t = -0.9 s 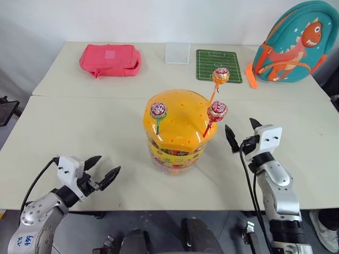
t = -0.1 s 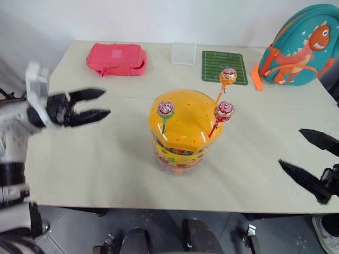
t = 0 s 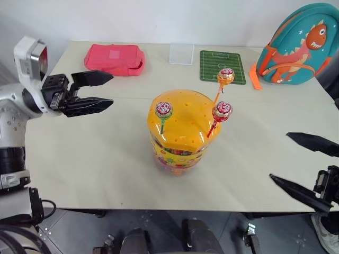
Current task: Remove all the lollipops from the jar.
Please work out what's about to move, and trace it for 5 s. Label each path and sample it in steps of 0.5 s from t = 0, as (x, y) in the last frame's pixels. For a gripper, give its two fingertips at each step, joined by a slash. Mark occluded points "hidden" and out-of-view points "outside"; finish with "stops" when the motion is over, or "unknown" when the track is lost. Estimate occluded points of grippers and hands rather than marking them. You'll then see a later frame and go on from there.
green lollipop: (164, 116) (164, 116) (166, 112) (135, 7) (74, 129) hidden hidden hidden hidden hidden hidden
red lollipop: (220, 116) (220, 116) (220, 116) (220, 116) (220, 116) (220, 116) (220, 116) (244, 94) (306, 39) (309, 65) (297, 113)
left gripper: (113, 77)/(113, 102) (174, 99)/(163, 134) (167, 106)/(167, 120) outside (77, 128)/(70, 142) (100, 118)/(96, 139) (124, 109)/(121, 136) (137, 104)/(135, 134) (141, 104)/(140, 137) (138, 103)/(139, 136) (134, 102)/(138, 133)
right gripper: (269, 175)/(286, 134) (254, 177)/(271, 138) (254, 165)/(274, 128) (247, 153)/(268, 117) (233, 155)/(246, 119) (220, 150)/(235, 113) (208, 146)/(224, 108) (223, 117)/(237, 91) (275, 57)/(282, 50) (273, 61)/(281, 53) (258, 81)/(269, 66)

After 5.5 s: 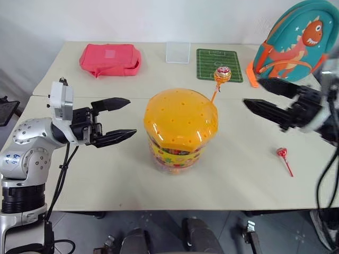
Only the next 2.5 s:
orange lollipop: (224, 83) (224, 83) (276, 33) (316, 60) (309, 109) (303, 158)
left gripper: (130, 102)/(137, 130) (131, 103)/(138, 131) (134, 97)/(140, 129) (133, 102)/(138, 135) (124, 114)/(130, 142) (114, 125)/(122, 149)
right gripper: (243, 100)/(257, 79) (213, 99)/(223, 86) (253, 54)/(259, 49) (289, 74)/(296, 65) (278, 112)/(288, 96) (268, 151)/(280, 126)

